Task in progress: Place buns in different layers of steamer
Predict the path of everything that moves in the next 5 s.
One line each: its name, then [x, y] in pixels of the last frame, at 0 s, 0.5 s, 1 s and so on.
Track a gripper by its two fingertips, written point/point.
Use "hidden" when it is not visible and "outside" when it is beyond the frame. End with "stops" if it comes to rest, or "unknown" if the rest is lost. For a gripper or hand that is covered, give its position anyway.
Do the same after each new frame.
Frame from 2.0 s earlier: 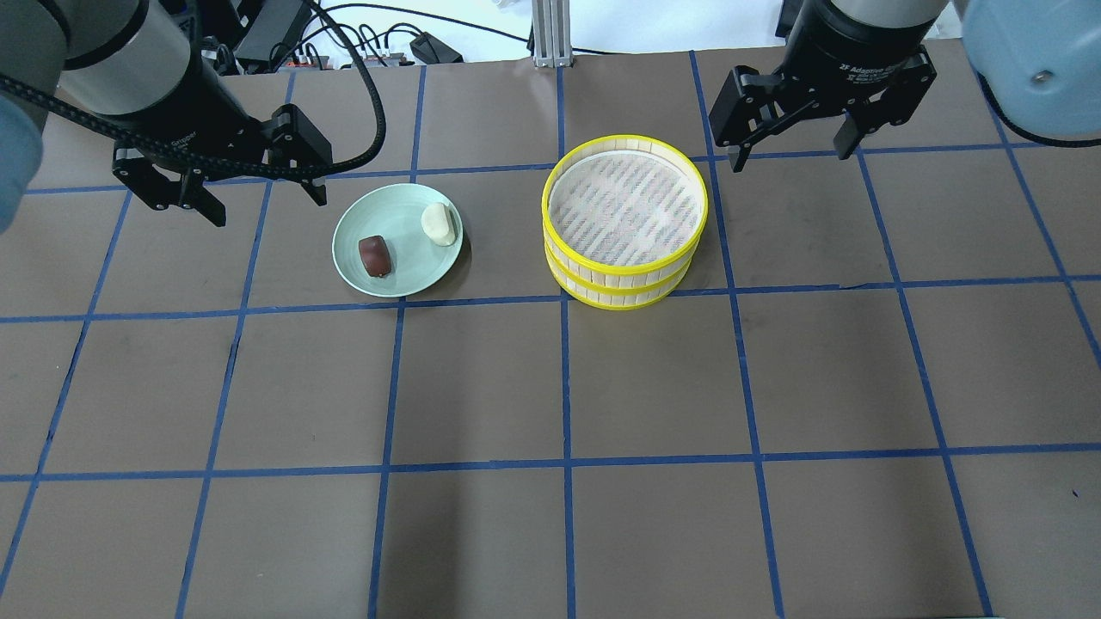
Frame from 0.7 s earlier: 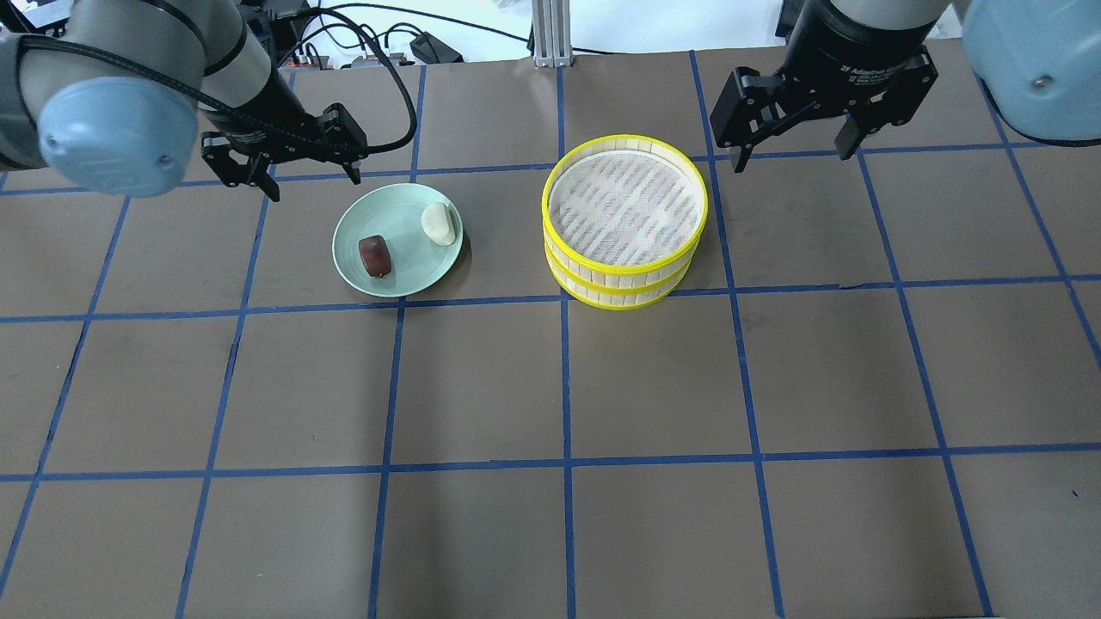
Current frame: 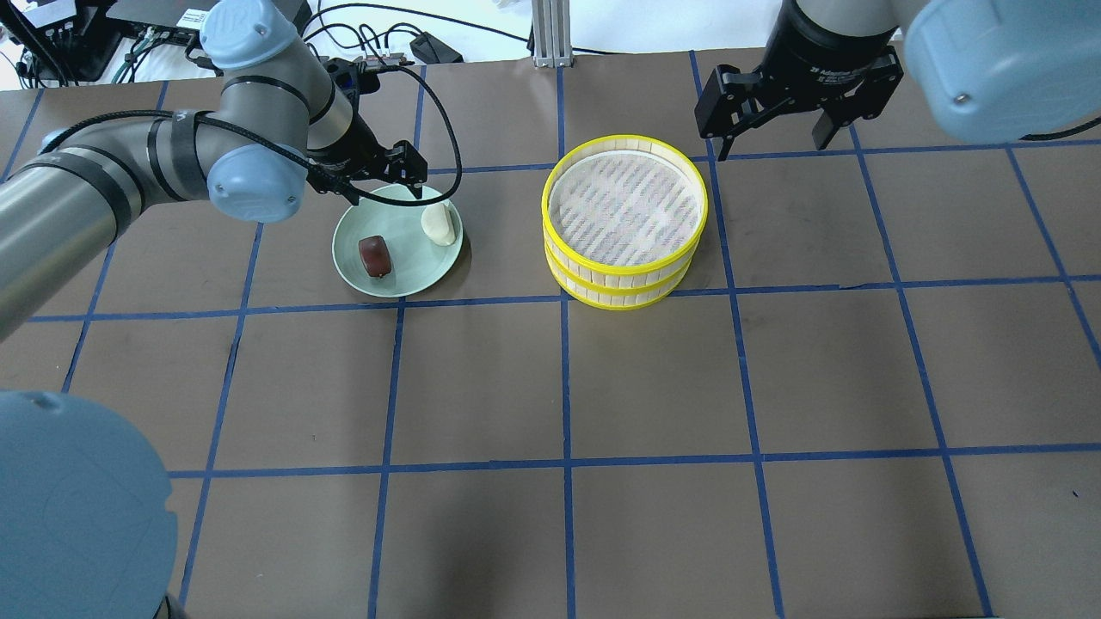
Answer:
white bun: [437, 224] [437, 224] [437, 224] [437, 224] [432, 225] [429, 223] [409, 193] [397, 182] [398, 180] [430, 178] [508, 178]
yellow steamer layer with cloth liner: [624, 212] [624, 212] [624, 212] [624, 212] [624, 212] [624, 212] [625, 212] [633, 211] [640, 206] [699, 177] [821, 158]
robot's left gripper: [357, 202]/[415, 194] [386, 213]/[439, 204] [397, 222]/[446, 212] [400, 227]/[448, 217] [410, 228]/[442, 221] [419, 211]/[424, 210] [399, 183]/[405, 182] [391, 177]/[396, 176] [392, 174]/[397, 173] [421, 173]/[426, 172] [497, 171]/[503, 170]
robot's right gripper: [722, 152]/[812, 143] [687, 169]/[764, 165] [676, 188]/[745, 185] [670, 196]/[735, 194] [668, 208]/[731, 206] [674, 201]/[736, 198] [686, 210]/[717, 209] [711, 218]/[716, 218] [714, 201]/[720, 201] [772, 168]/[778, 168] [904, 157]/[910, 157]

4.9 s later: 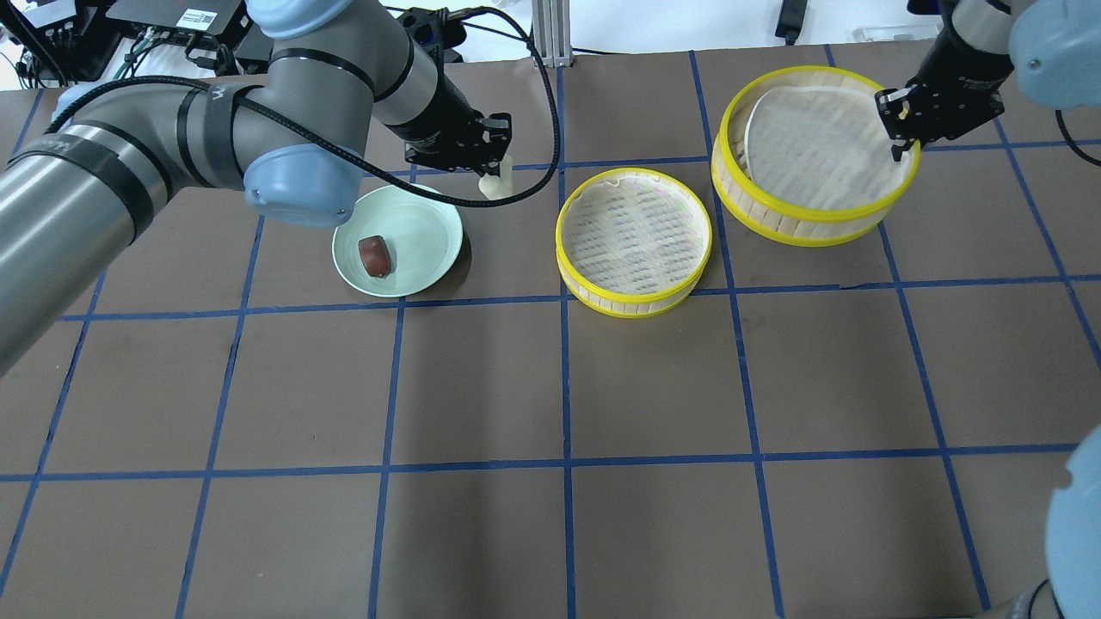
white bun: [495, 177] [575, 186] [595, 210] [598, 221] [599, 222] [631, 205] [638, 201] [638, 201] hidden hidden hidden
yellow steamer layer with cloth liner: [815, 156] [852, 167] [857, 175] [855, 175] [855, 175] [855, 175] [819, 169] [764, 163] [636, 178] [632, 197] [634, 205]
robot's left gripper: [485, 171]/[490, 170] [568, 177]/[573, 176] [592, 202]/[597, 201] [599, 218]/[631, 208] [590, 213]/[646, 189] [597, 207]/[653, 180] [499, 191]/[557, 166] [361, 209]/[423, 188] [332, 237]/[393, 220] [340, 256]/[398, 242] [343, 261]/[395, 247]
robot's right gripper: [892, 156]/[898, 156] [933, 166]/[940, 166] [939, 173]/[945, 173] [937, 175]/[944, 175] [937, 175]/[943, 175] [936, 175]/[942, 175] [912, 172]/[919, 172] [796, 164]/[802, 165] [712, 189]/[717, 190] [709, 208]/[714, 209] [712, 216]/[717, 217]

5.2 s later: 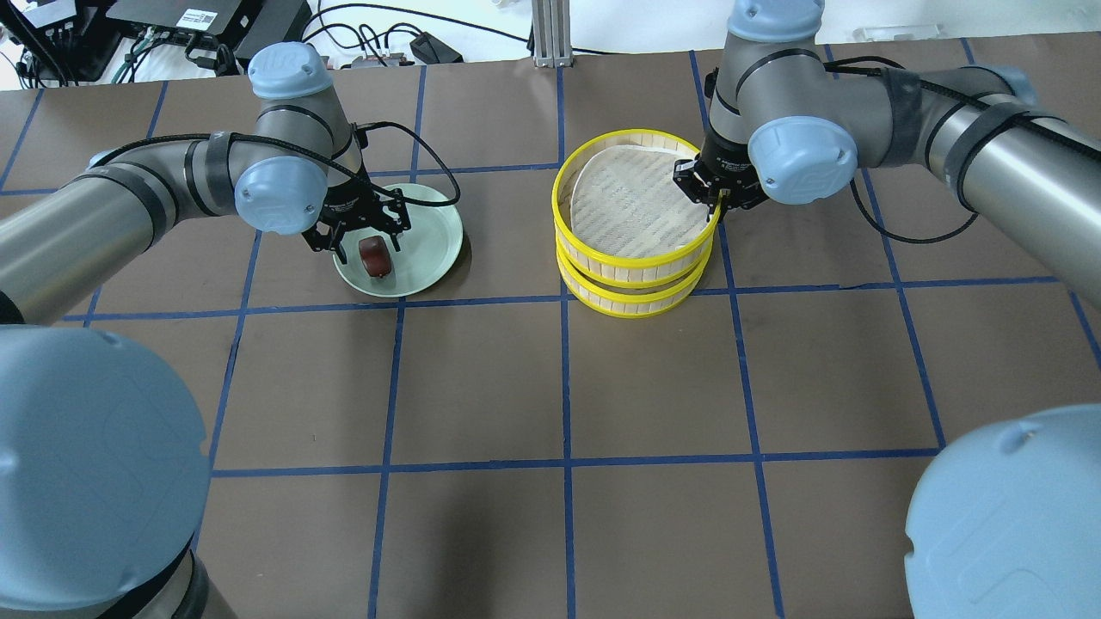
brown bun: [375, 256] [375, 256] [377, 259] [373, 252] [370, 245] [367, 241] [359, 240] stops
robot's left gripper: [346, 262]/[394, 249] [350, 264]/[395, 251] [370, 263]/[382, 260] [367, 248]/[374, 247] [364, 245]/[370, 243] [362, 245]/[368, 243] [350, 241]/[356, 240] stops

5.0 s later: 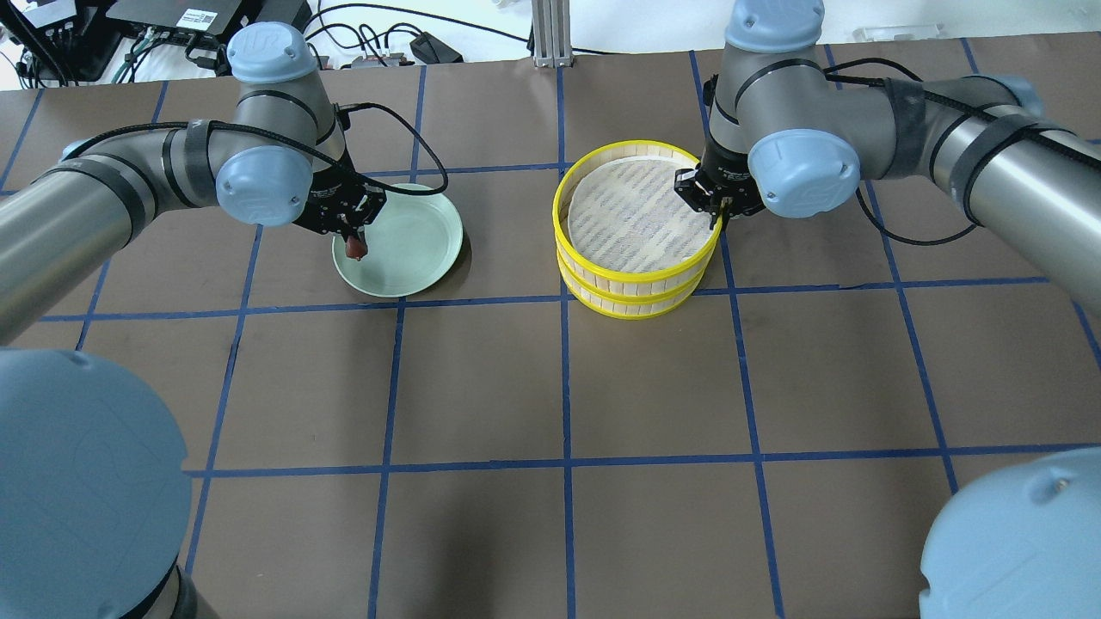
brown bun: [354, 241] [354, 235] [352, 216] [379, 204] [406, 192] [471, 186] [585, 193] [624, 200] [631, 206] [637, 213] [640, 217]
robot's left gripper: [350, 245]/[356, 243] [349, 239]/[355, 237] [347, 214]/[354, 212] [349, 213]/[356, 211] [384, 193]/[390, 190] [500, 175]/[506, 171] [590, 194]/[596, 190] [612, 195]/[623, 187] [594, 205]/[643, 164] [600, 208]/[654, 164] [595, 201]/[651, 158]
robot's right gripper: [716, 225]/[721, 225] [717, 224]/[723, 224] [715, 222]/[722, 223] [706, 220]/[732, 223] [718, 183]/[775, 188] [758, 161]/[842, 167] [763, 157]/[854, 166] [779, 152]/[873, 156] stops

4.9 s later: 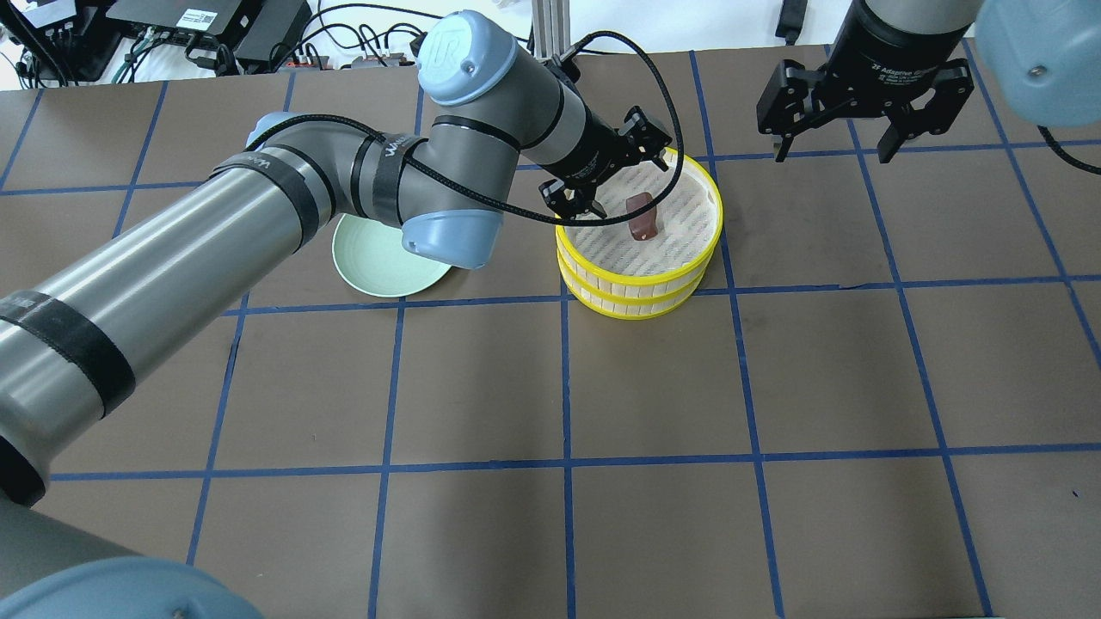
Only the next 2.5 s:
robot's left gripper: [602, 203]/[657, 159] [466, 197]/[532, 172] [291, 210]/[373, 196] [248, 236]/[337, 220] [240, 248]/[331, 232] [242, 253]/[332, 237]
robot's right gripper: [781, 154]/[876, 157] [781, 152]/[876, 154] [754, 152]/[850, 151] [746, 157]/[841, 153] stops

